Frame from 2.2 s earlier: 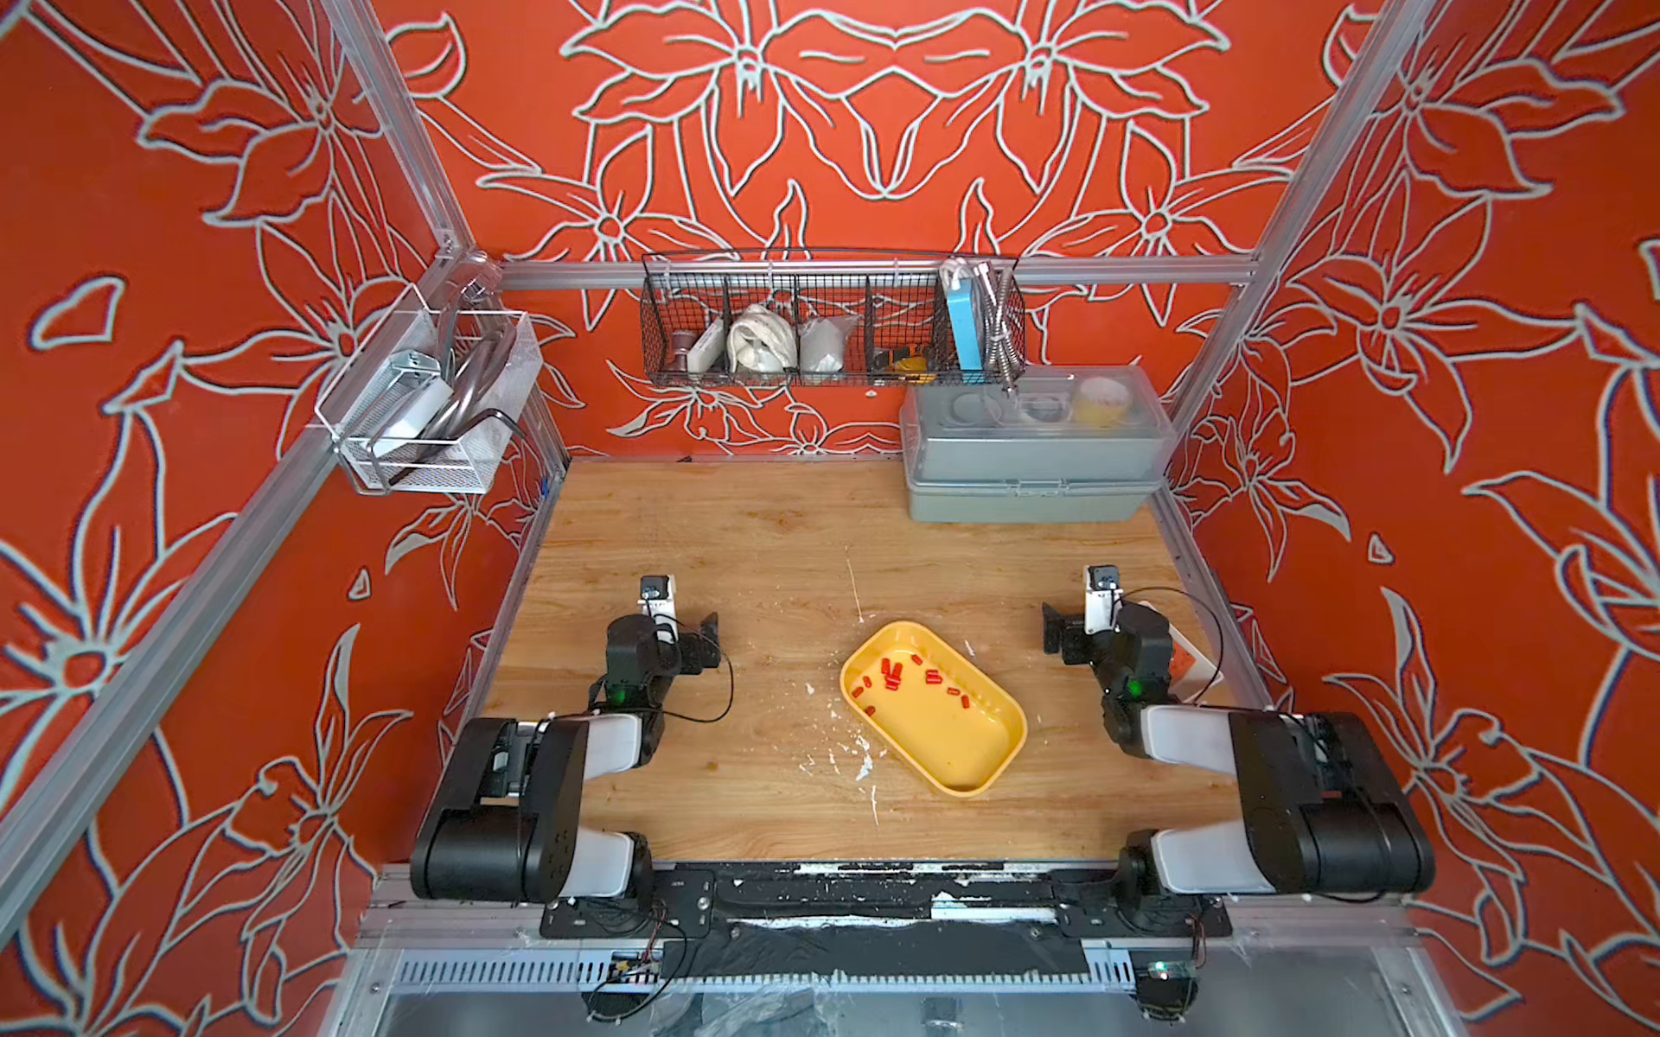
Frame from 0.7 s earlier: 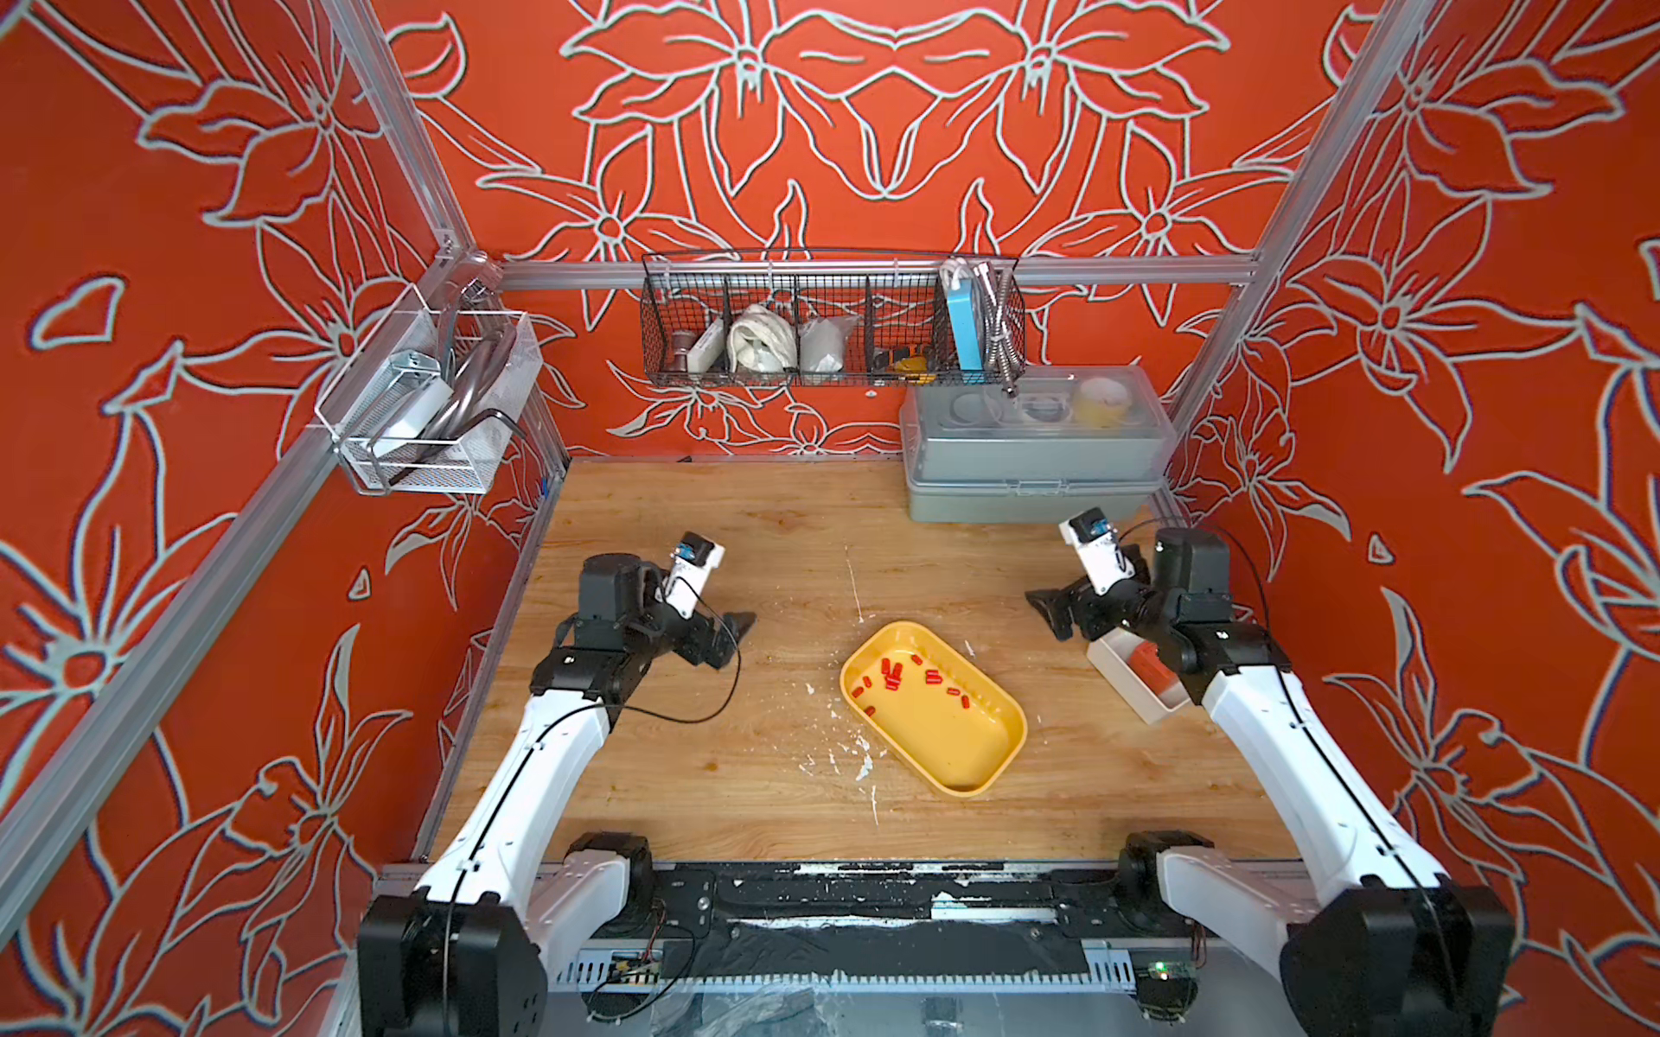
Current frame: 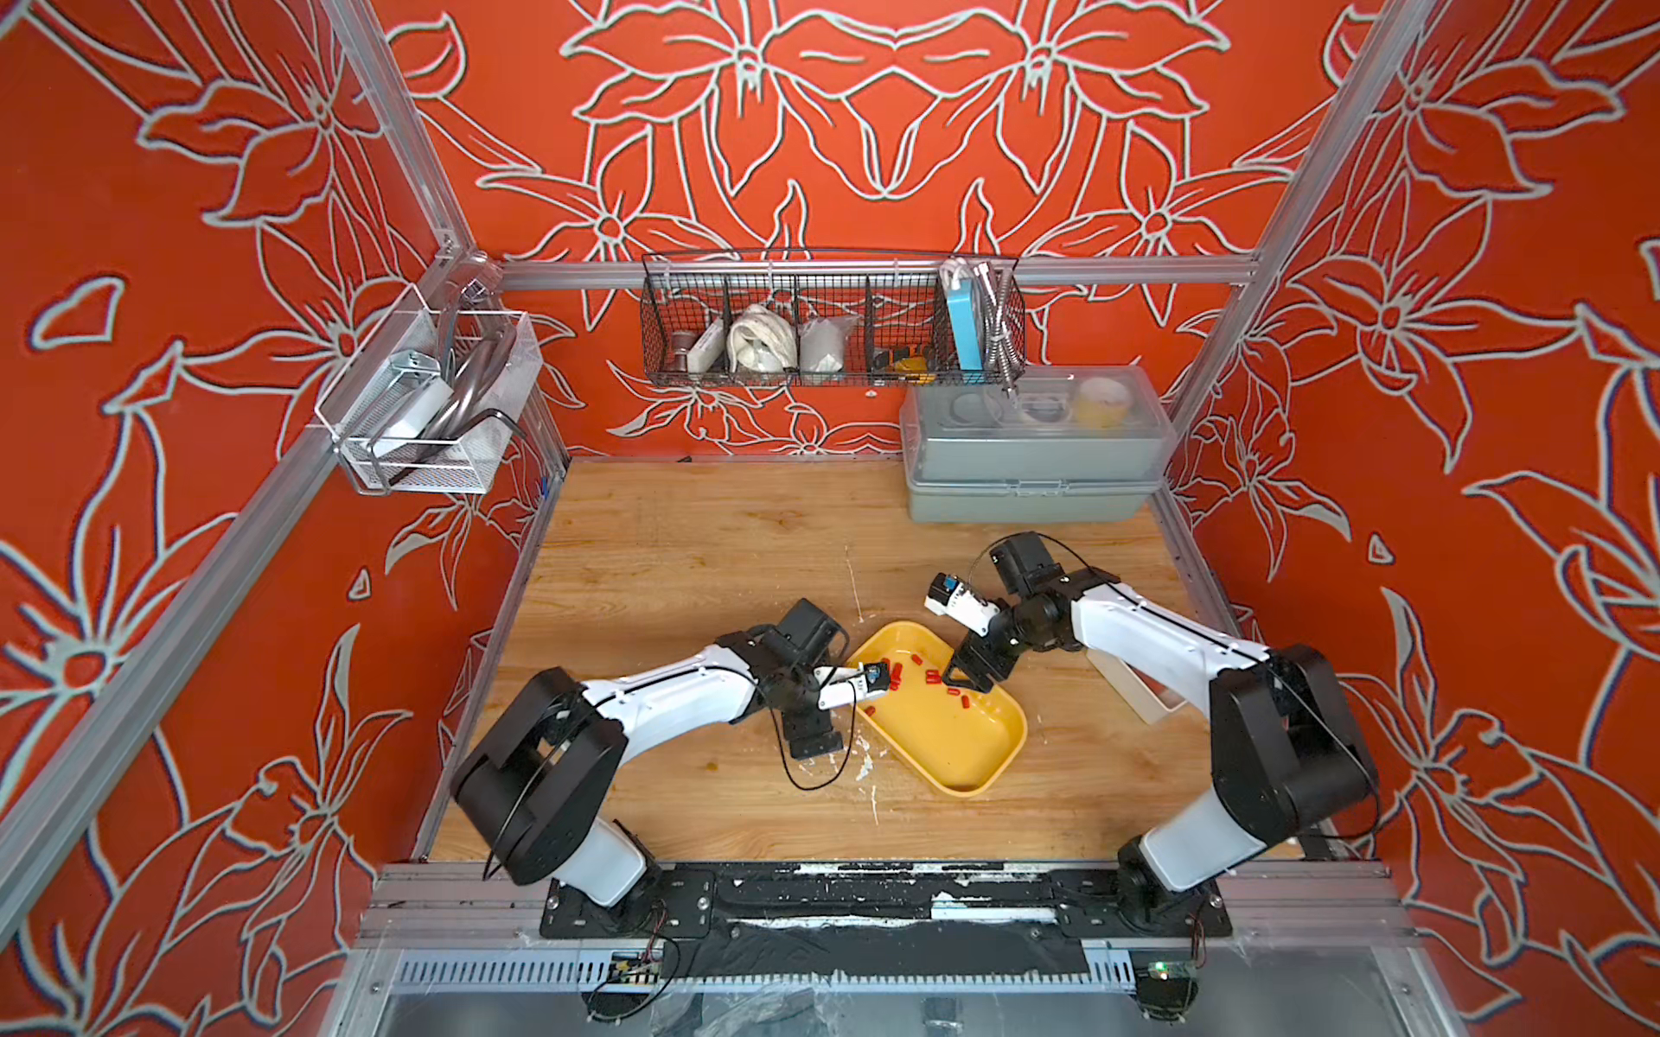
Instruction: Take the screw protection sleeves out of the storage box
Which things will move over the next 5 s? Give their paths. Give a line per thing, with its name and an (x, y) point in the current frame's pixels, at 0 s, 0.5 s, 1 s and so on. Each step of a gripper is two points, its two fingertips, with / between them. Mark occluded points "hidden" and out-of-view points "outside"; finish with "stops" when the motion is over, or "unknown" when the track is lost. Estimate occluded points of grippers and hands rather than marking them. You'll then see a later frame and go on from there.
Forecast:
yellow storage box: (934, 705) (970, 684) stops
red screw sleeve: (892, 682) (926, 661) (941, 653) (949, 648) (949, 648) (949, 648) (949, 648) (949, 648) hidden hidden (830, 640)
red screw sleeve: (869, 708) (921, 671) (929, 668) stops
red screw sleeve: (931, 679) (973, 658) hidden hidden hidden hidden hidden (993, 664) stops
red screw sleeve: (952, 690) hidden hidden hidden (1004, 682) stops
red screw sleeve: (934, 674) (973, 653) hidden hidden hidden hidden hidden (996, 658) stops
robot's left gripper: (828, 677)/(838, 744) (873, 621)/(893, 681) (879, 601)/(907, 657) (840, 589)/(871, 641) (827, 622)/(857, 676) (855, 645)/(880, 699) (861, 646)/(886, 702) (856, 642)/(882, 698) (822, 615)/(856, 666) (728, 565)/(778, 599) (718, 562)/(769, 596)
robot's right gripper: (947, 677)/(970, 640) (975, 680)/(1000, 647) (994, 686)/(1024, 658) (988, 678)/(1023, 652) (971, 652)/(996, 623) (958, 652)/(971, 639) (951, 655)/(960, 646) (949, 647)/(952, 644) (954, 626)/(955, 624) (865, 612)/(866, 611) (825, 643)/(830, 638)

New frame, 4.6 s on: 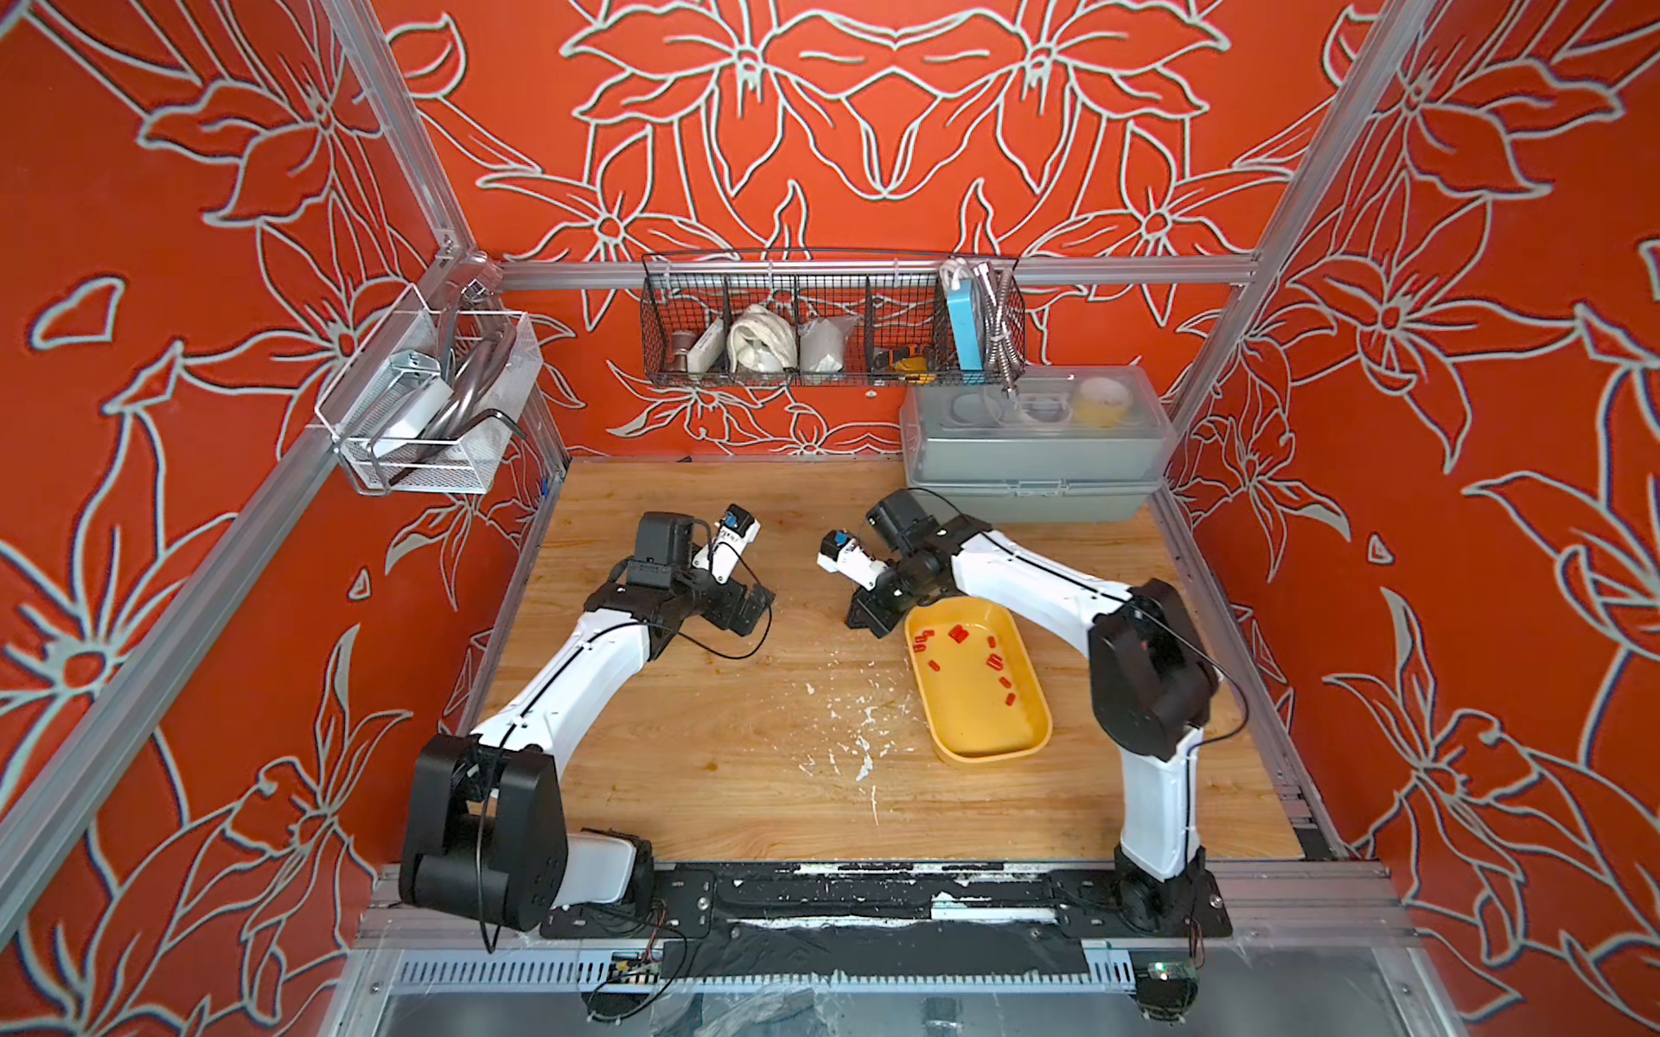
red screw sleeve: (934, 666) (934, 666) (934, 666) hidden hidden hidden hidden hidden hidden hidden (846, 627)
robot's left gripper: (721, 564)/(772, 596) (721, 562)/(771, 598) (747, 570)/(791, 609) (828, 629)/(851, 683) (846, 647)/(866, 704) (843, 644)/(864, 702) (834, 636)/(858, 694) (807, 614)/(838, 667) (750, 592)/(790, 636) (747, 597)/(788, 643) (758, 605)/(795, 651)
robot's right gripper: (849, 622)/(850, 621) (824, 642)/(832, 634) (862, 623)/(873, 603) (949, 669)/(961, 648) (938, 668)/(950, 652) (934, 668)/(944, 655) (937, 658)/(939, 656) (944, 635)/(945, 633) (863, 625)/(864, 623) (845, 629)/(849, 623) (851, 620)/(862, 603)

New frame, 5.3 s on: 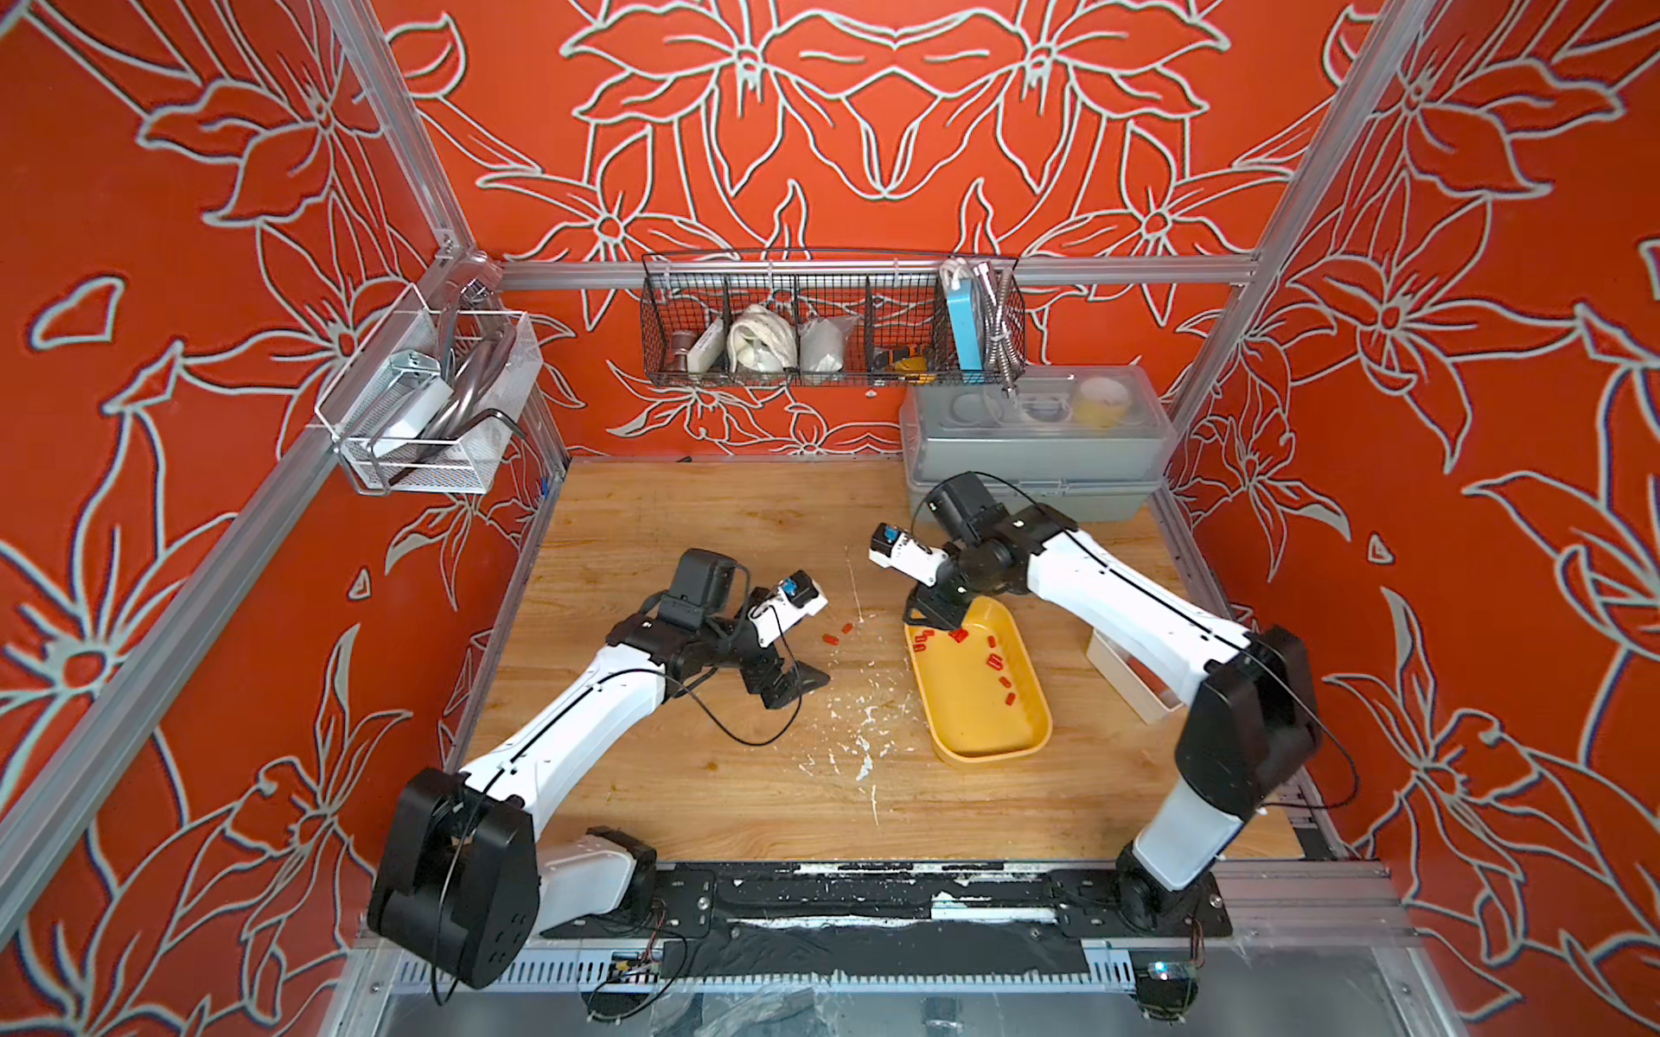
red screw sleeve: (993, 664) hidden hidden hidden hidden hidden hidden hidden hidden hidden (830, 622)
robot's left gripper: (801, 623)/(827, 680) (850, 650)/(868, 710) (850, 647)/(868, 708) (850, 646)/(868, 707) (848, 648)/(866, 710) (844, 643)/(863, 706) (821, 628)/(847, 686) (754, 580)/(798, 626) (752, 576)/(796, 622) (754, 577)/(797, 624) (774, 590)/(811, 640)
robot's right gripper: (909, 618)/(920, 596) (990, 671)/(999, 652) (990, 665)/(998, 651) (989, 663)/(994, 654) (992, 665)/(993, 662) (985, 663)/(986, 661) (955, 638)/(956, 636) (870, 621)/(870, 619) (841, 619)/(842, 617) (830, 618)/(836, 612) (862, 600)/(873, 586)

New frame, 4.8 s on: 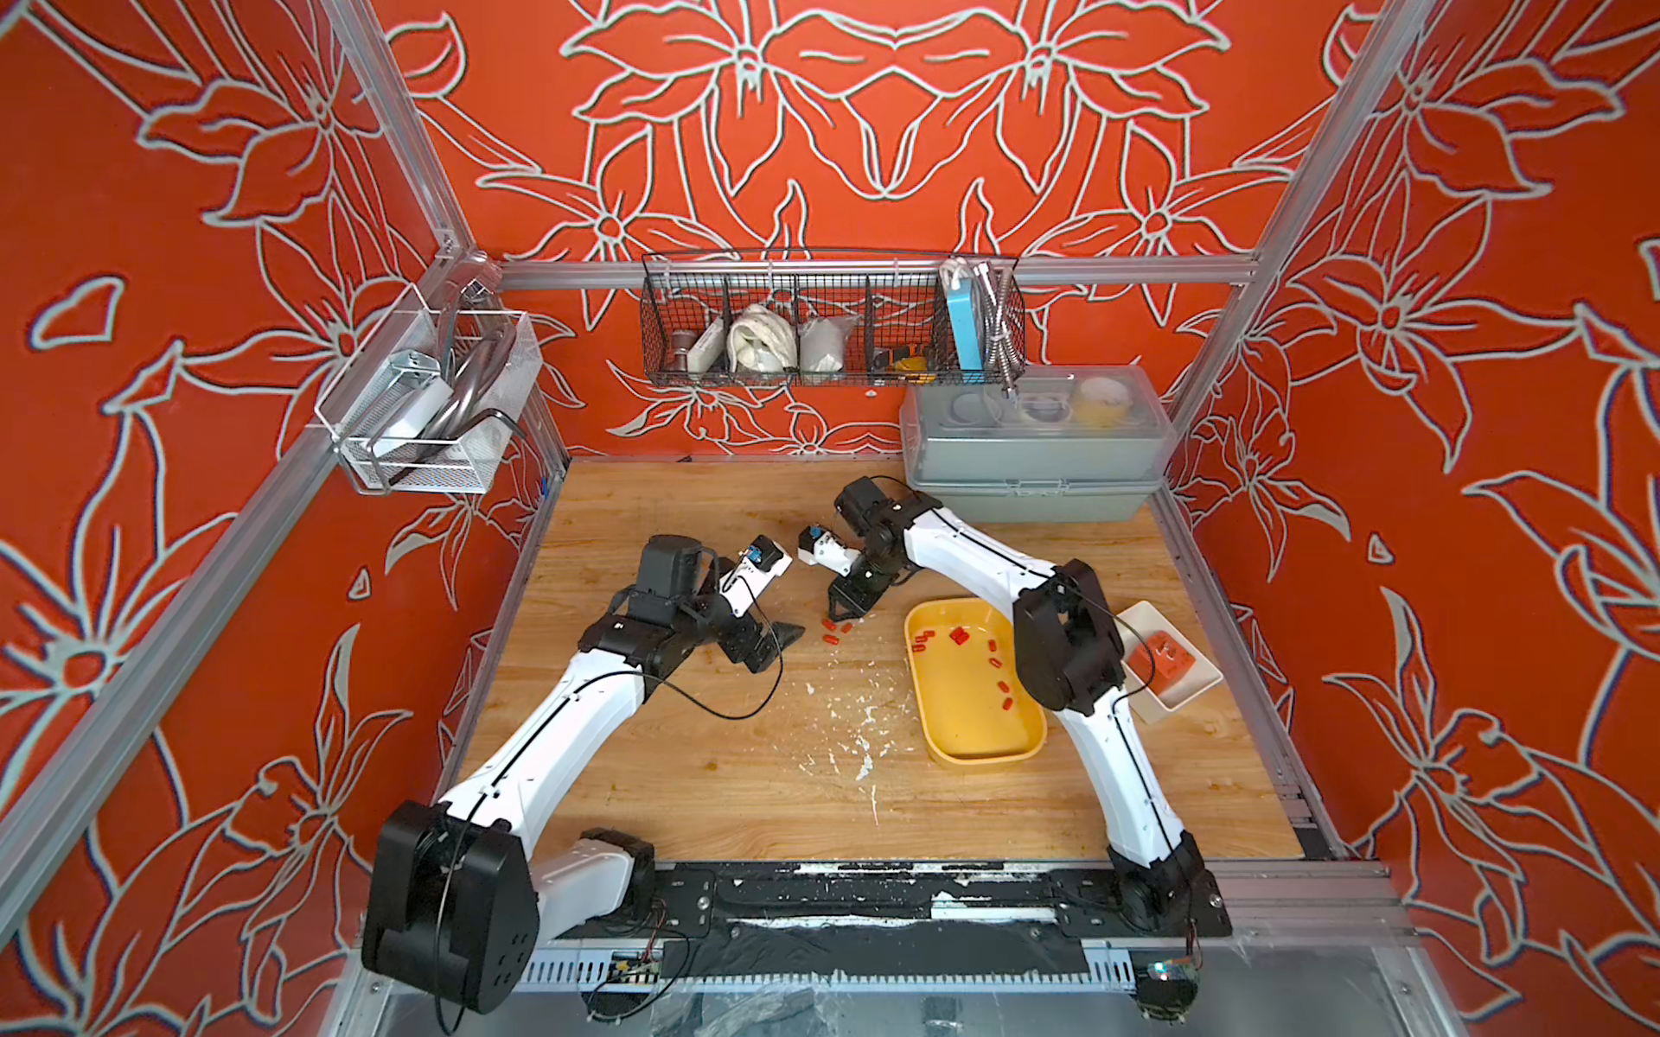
robot's left gripper: (761, 582)/(802, 631) (805, 605)/(834, 659) (852, 648)/(870, 708) (850, 650)/(868, 710) (850, 651)/(867, 711) (849, 649)/(866, 711) (846, 648)/(864, 710) (840, 647)/(861, 709) (793, 606)/(824, 661) (764, 587)/(801, 638) (768, 589)/(803, 641)
robot's right gripper: (835, 615)/(844, 604) (916, 623)/(927, 606) (987, 691)/(997, 670) (999, 688)/(1006, 673) (1001, 685)/(1008, 671) (1002, 687)/(1008, 676) (1002, 685)/(1003, 683) (986, 667)/(988, 665) (924, 617)/(925, 615) (852, 643)/(853, 641) (844, 632)/(846, 629)

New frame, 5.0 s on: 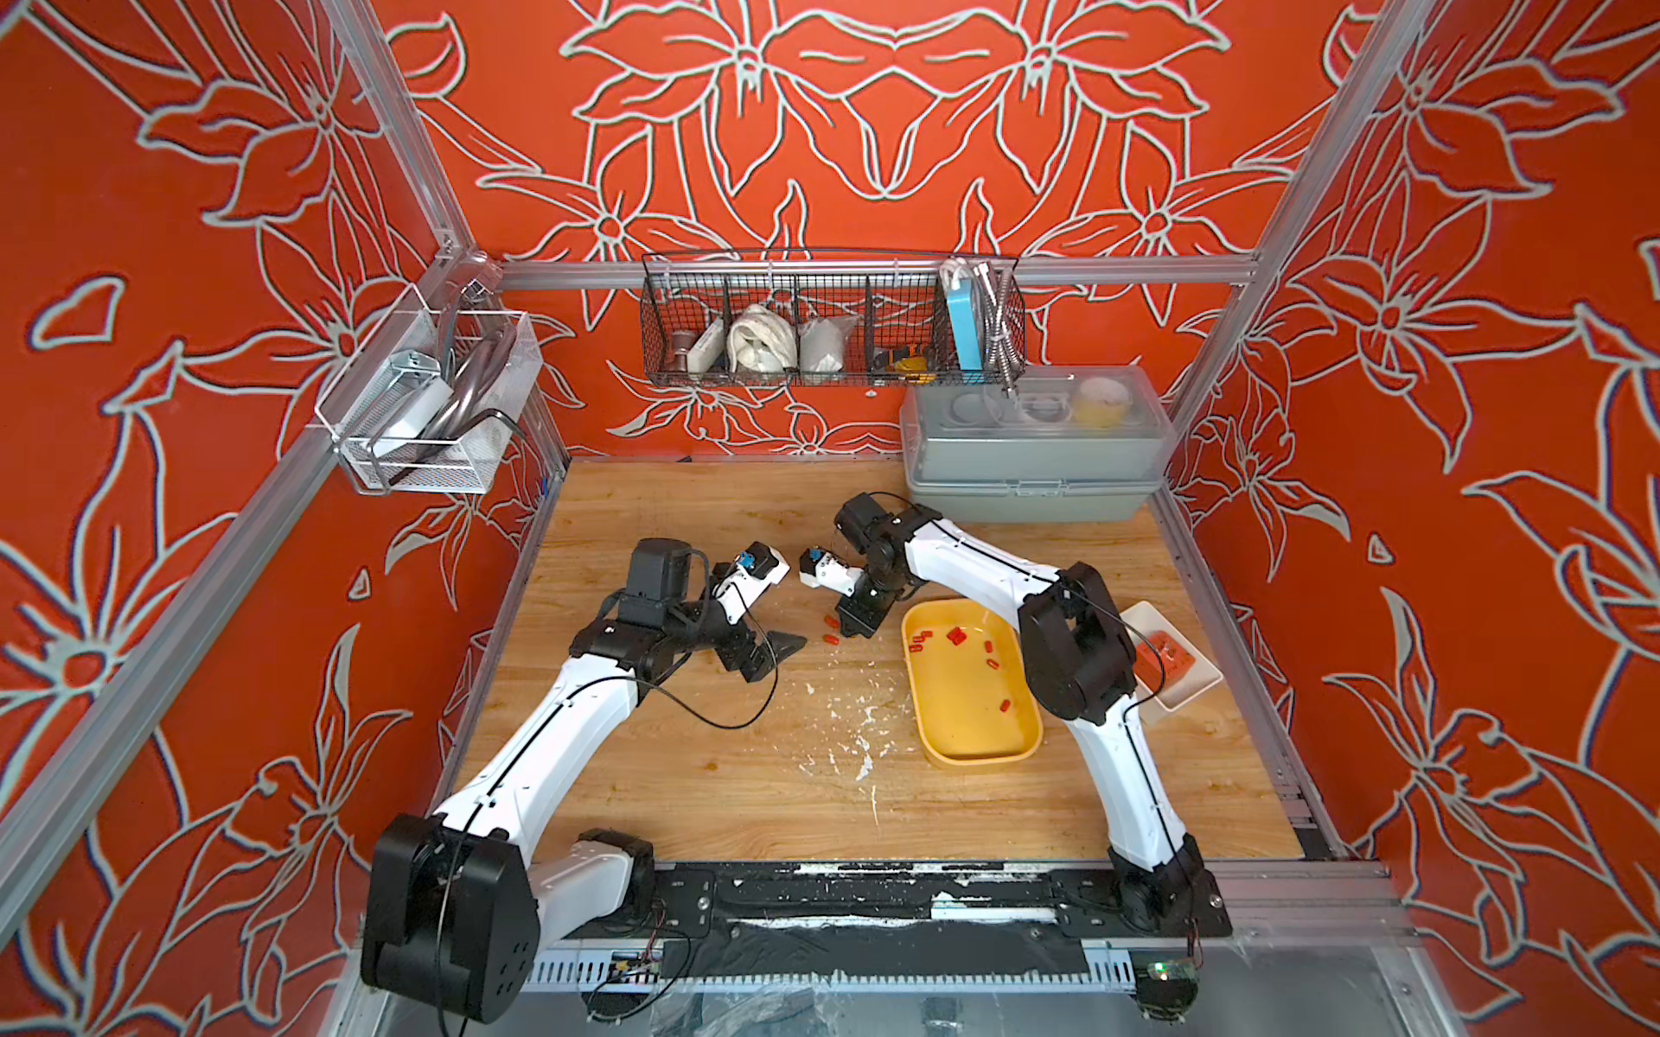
robot's left gripper: (769, 589)/(803, 641) (771, 590)/(805, 643) (774, 591)/(806, 645) (813, 617)/(837, 675) (848, 651)/(864, 711) (850, 651)/(865, 712) (850, 650)/(865, 712) (850, 649)/(865, 711) (848, 647)/(863, 710) (830, 631)/(852, 691) (781, 591)/(816, 643)
robot's right gripper: (845, 632)/(847, 629) (848, 637)/(850, 632) (851, 636)/(859, 625) (935, 628)/(946, 608) (989, 673)/(1001, 651) (986, 663)/(993, 652) (985, 664)/(992, 652) (990, 664)/(994, 656) (990, 663)/(991, 661) (970, 647)/(971, 645) (888, 614)/(889, 612)

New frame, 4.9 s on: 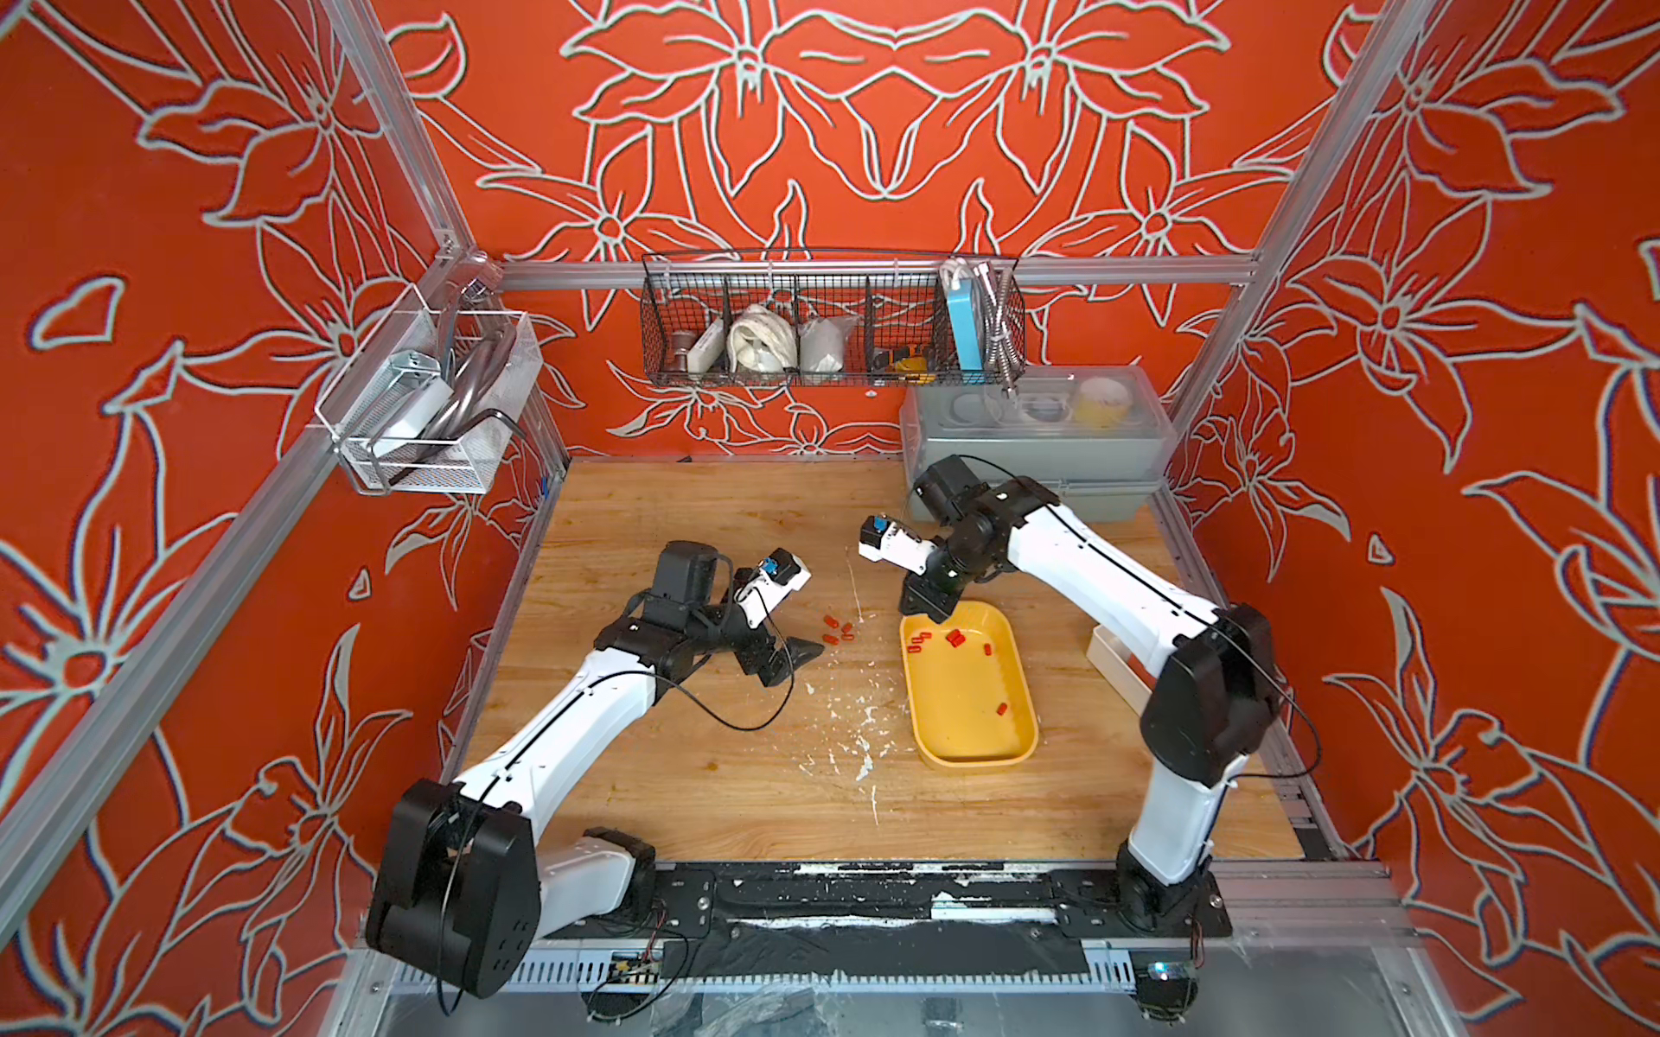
robot's left gripper: (788, 596)/(821, 649) (771, 582)/(810, 632) (773, 580)/(812, 632) (785, 589)/(818, 643) (819, 616)/(842, 673) (854, 641)/(870, 702) stops
robot's right gripper: (904, 610)/(904, 608) (854, 652)/(855, 651) (846, 650)/(849, 644) (863, 647)/(869, 634) (950, 658)/(960, 638) (984, 672)/(997, 648) (1009, 684)/(1019, 663) (998, 665)/(1009, 647) (975, 659)/(989, 640) (968, 650)/(984, 631) (966, 641)/(981, 623)

